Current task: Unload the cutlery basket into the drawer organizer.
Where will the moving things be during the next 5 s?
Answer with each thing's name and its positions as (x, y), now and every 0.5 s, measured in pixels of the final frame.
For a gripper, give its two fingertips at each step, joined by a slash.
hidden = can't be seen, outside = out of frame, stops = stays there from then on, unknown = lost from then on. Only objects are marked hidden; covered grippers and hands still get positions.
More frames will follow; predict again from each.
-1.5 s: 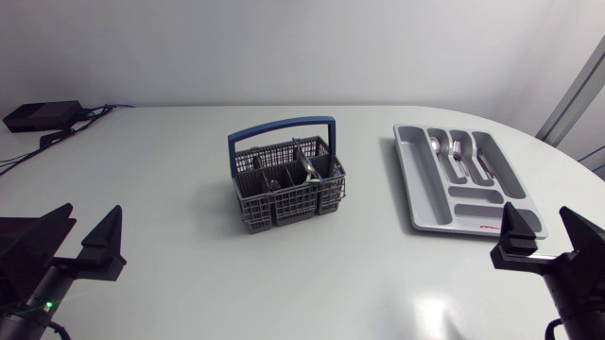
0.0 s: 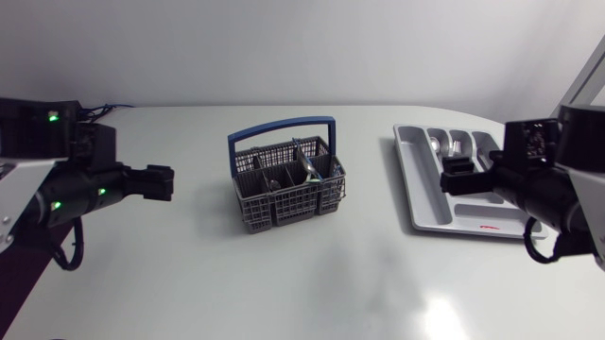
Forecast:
gray cutlery basket with blue handle: (287, 181) (287, 181) (287, 181) (285, 182) (273, 185) stops
blue straw: (326, 182) (326, 182) (326, 182) (324, 184) (313, 194) stops
large metal spoon: (303, 169) (303, 169) (303, 169) (300, 171) (285, 179) stops
light green plastic spoon: (314, 186) (314, 186) (314, 186) (311, 188) (296, 196) stops
robot's left gripper: (132, 168)/(177, 173) (184, 178)/(216, 186) (213, 180)/(222, 183) (222, 180)/(228, 182) (214, 176)/(219, 178) (193, 168)/(212, 177) (206, 169)/(228, 185) (208, 172)/(230, 189) stops
robot's right gripper: (438, 161)/(488, 157) (373, 176)/(398, 171) (358, 166)/(360, 166) (340, 173)/(340, 173) (329, 191)/(329, 191) (329, 197)/(348, 183) (306, 201)/(322, 182) (310, 201)/(316, 192) (312, 194)/(312, 193) (306, 200)/(314, 188) (306, 199)/(310, 193)

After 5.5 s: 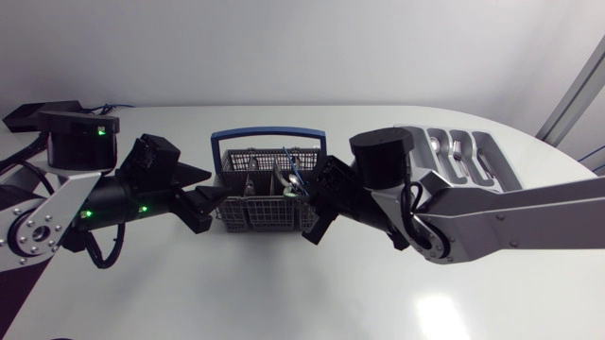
blue straw: (311, 196) (311, 184) (352, 160) (411, 163) (415, 174) (420, 185) stops
robot's left gripper: (212, 173)/(234, 191) (214, 173)/(235, 192) (218, 175)/(239, 194) (224, 177)/(245, 198) (225, 177)/(247, 198) (225, 178)/(247, 199) (220, 163)/(243, 184) (220, 158)/(243, 179) (222, 160)/(243, 180) (216, 165)/(237, 185) (216, 170)/(237, 190)
robot's right gripper: (304, 188)/(304, 186) (302, 171)/(302, 170) (331, 140)/(331, 140) (429, 147)/(429, 147) (436, 155)/(436, 155) (426, 157)/(427, 157) (421, 156)/(436, 156) (377, 156)/(402, 147) (319, 171)/(347, 156) (274, 183)/(299, 167) (266, 176)/(280, 166)

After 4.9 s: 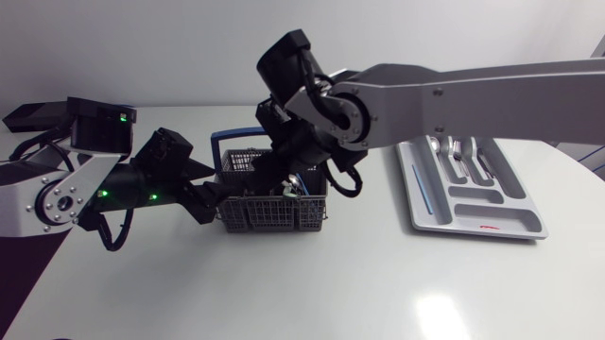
large metal spoon: (282, 180) (284, 177) (313, 140) (374, 129) (420, 133) (417, 145) (386, 143) (382, 149) (380, 151) (360, 142) (361, 151)
robot's left gripper: (216, 170)/(237, 190) (217, 170)/(238, 190) (226, 170)/(247, 192) (250, 165)/(270, 192) (263, 163)/(284, 191) (319, 165)/(339, 195) (361, 173)/(383, 203) (367, 183)/(375, 193) (378, 198)/(379, 200) (363, 181)/(363, 181) (368, 203)/(368, 203)
robot's right gripper: (265, 174)/(283, 163) (276, 167)/(278, 166) (301, 122)/(302, 122) (350, 97)/(351, 97) (442, 108)/(443, 108) (414, 125)/(415, 125) (387, 129)/(388, 129) (388, 124)/(388, 124) (389, 124)/(393, 125) (384, 168)/(394, 158) (347, 182)/(356, 171)

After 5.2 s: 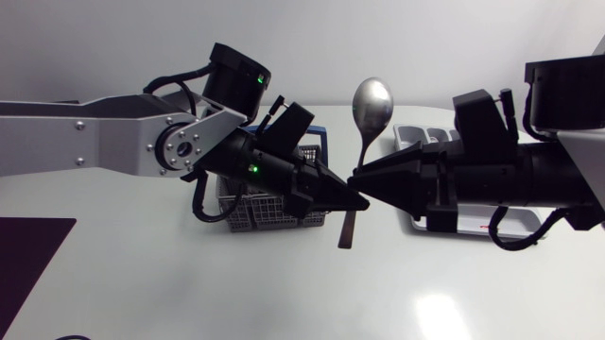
large metal spoon: (364, 157) (358, 150) (402, 134) (445, 118) (449, 133) (442, 155) (441, 157) (441, 159) (441, 159) hidden hidden
robot's left gripper: (371, 207)/(371, 207) (370, 203)/(373, 207) (294, 177)/(314, 205) (282, 170)/(305, 203) (280, 176)/(301, 211) (279, 178)/(299, 214) (280, 174)/(301, 211) (280, 168)/(302, 205) (284, 169)/(298, 209) (293, 175)/(297, 206) (297, 178)/(298, 194)
robot's right gripper: (345, 183)/(351, 175) (345, 179)/(345, 178) (408, 151)/(408, 151) (448, 132)/(448, 132) (451, 148)/(451, 148) (443, 159)/(444, 159) (443, 153)/(458, 153) (391, 137)/(409, 132) (360, 166)/(377, 157) (361, 176)/(378, 166) (362, 181)/(379, 170)

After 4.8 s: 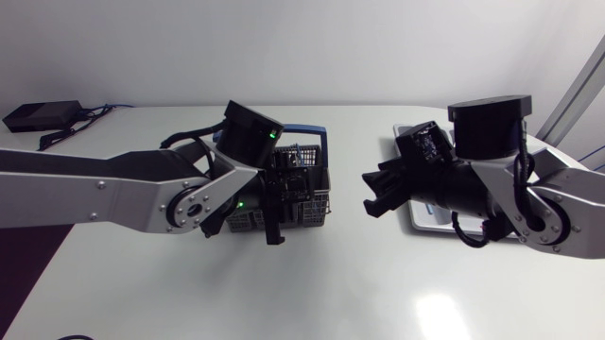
light green plastic spoon: hidden hidden hidden hidden (299, 183) (300, 172) (329, 188) (345, 197) (345, 197) hidden (382, 199)
robot's left gripper: (298, 174)/(300, 196) (296, 181)/(296, 193) (296, 180)/(296, 189) (298, 186)/(297, 187) (291, 154)/(291, 155) (297, 148)/(298, 149) (323, 159)/(324, 160) (327, 164)/(328, 164) (329, 166)/(329, 166) (323, 161)/(335, 168) (276, 88)/(316, 105)
robot's right gripper: (362, 178)/(379, 168) (362, 179)/(379, 169) (361, 179)/(378, 169) (362, 182)/(379, 172) (362, 180)/(379, 169) (366, 176)/(385, 162) (350, 201)/(369, 183) (331, 201)/(346, 184) (324, 185)/(331, 178) (327, 189)/(329, 187) (368, 193)/(370, 191)

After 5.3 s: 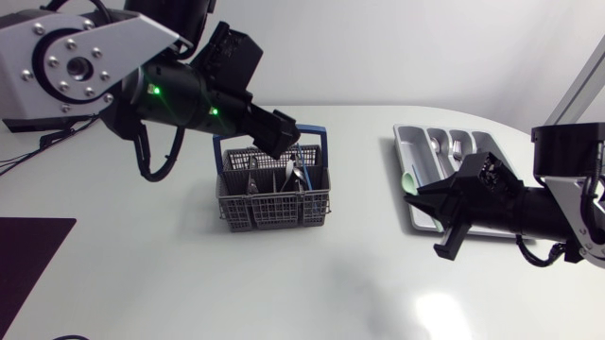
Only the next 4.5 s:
light green plastic spoon: (423, 202) (467, 213) (489, 217) (489, 222) (484, 223) stops
robot's left gripper: (265, 116)/(302, 138) (263, 134)/(298, 156) (263, 143)/(298, 165) (266, 139)/(296, 173) (286, 143)/(297, 190) (298, 158)/(294, 198) (305, 158)/(299, 182) (302, 171)/(296, 184) (303, 165)/(297, 176) (306, 160)/(300, 171)
robot's right gripper: (405, 199)/(406, 198) (451, 208)/(451, 206) (476, 227)/(476, 225) (481, 230)/(479, 216) (481, 238)/(481, 205) (458, 256)/(458, 219) (453, 256)/(452, 219) (441, 258)/(439, 220) (437, 258)/(435, 221) (436, 261)/(433, 223)

